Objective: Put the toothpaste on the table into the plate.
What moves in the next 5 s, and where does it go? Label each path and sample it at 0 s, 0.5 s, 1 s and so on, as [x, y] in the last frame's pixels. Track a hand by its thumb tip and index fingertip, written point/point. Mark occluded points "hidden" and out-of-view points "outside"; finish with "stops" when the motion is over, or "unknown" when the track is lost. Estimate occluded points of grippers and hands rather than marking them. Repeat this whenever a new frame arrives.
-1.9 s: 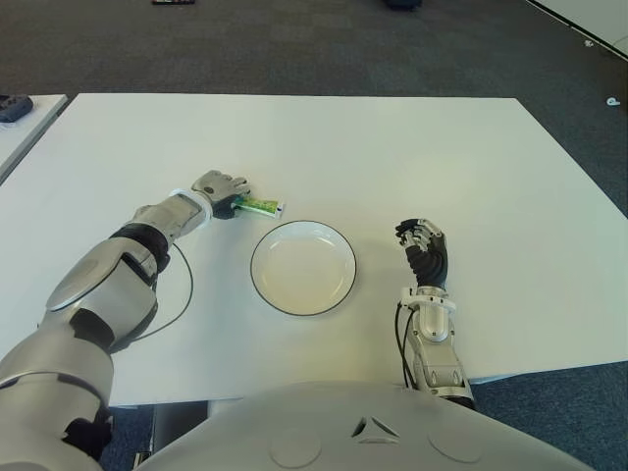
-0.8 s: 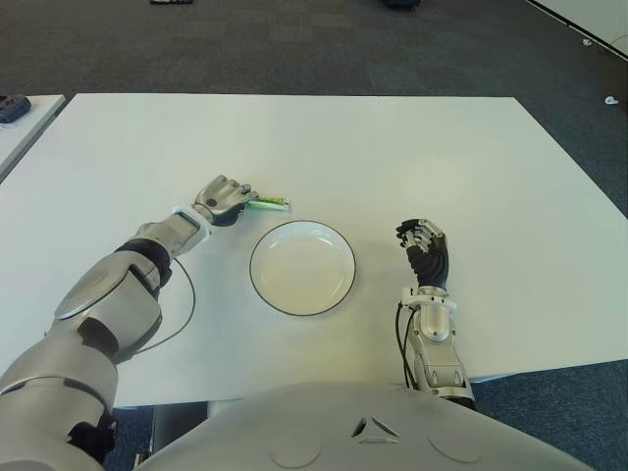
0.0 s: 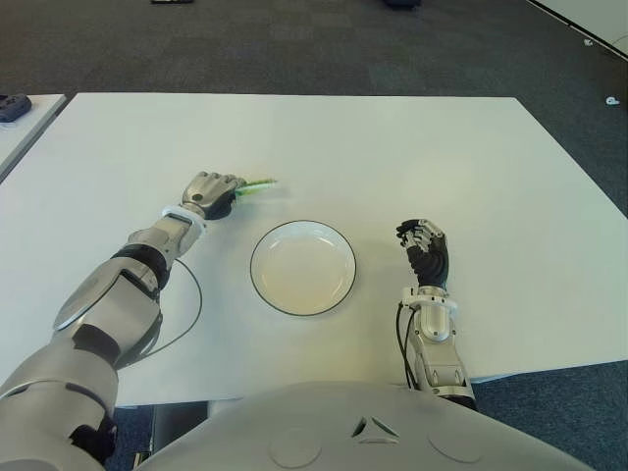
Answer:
green toothpaste tube: [239, 190] [227, 157] [214, 123] [217, 113] [235, 135] [253, 157] [272, 191] [285, 206] [293, 221] [300, 239] [310, 257]
left robot hand: [237, 194]/[245, 184] [225, 168]/[227, 151] [214, 141]/[209, 118] [220, 134]/[210, 108] [236, 154]/[231, 127] [252, 173]/[251, 147] [268, 202]/[277, 178] [279, 217]/[294, 194] [287, 230]/[303, 210] [294, 244]/[308, 222] [307, 265]/[322, 217]

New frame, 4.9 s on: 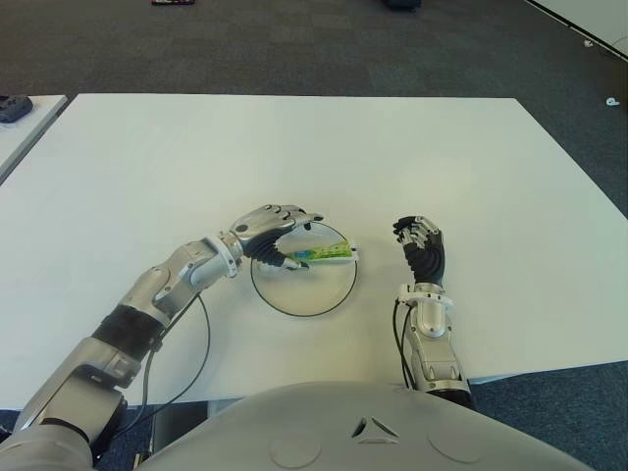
left robot hand: [307, 266]/[322, 218] [308, 263]/[321, 216] [298, 234]/[294, 183] [288, 204]/[267, 151] [260, 193]/[252, 164] [235, 189]/[244, 181] [233, 201]/[245, 194] [235, 210]/[244, 204] [234, 215]/[243, 211] [230, 217]/[240, 215] [229, 219]/[237, 217]
right robot hand: [404, 230]/[394, 225] [404, 230]/[394, 225] [404, 230]/[393, 225] [403, 230]/[392, 225] [404, 229]/[393, 224] [405, 228]/[394, 223] [406, 227]/[394, 221] [406, 223]/[394, 218] [407, 220]/[395, 215] stops

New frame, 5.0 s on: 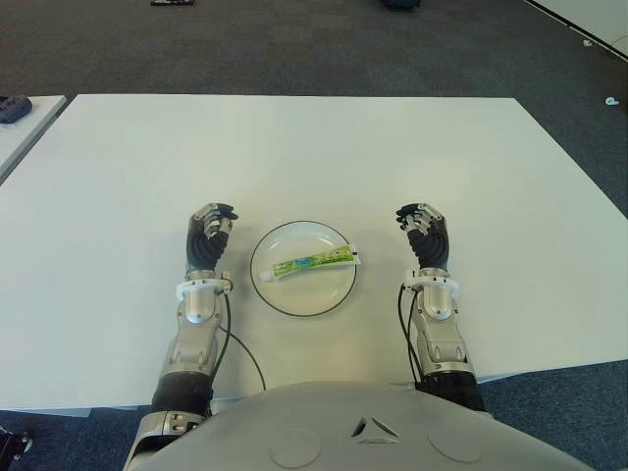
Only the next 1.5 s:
right robot hand: [408, 217]/[396, 213] [401, 223]/[388, 219] [392, 229]/[379, 225] [389, 229]/[375, 225]

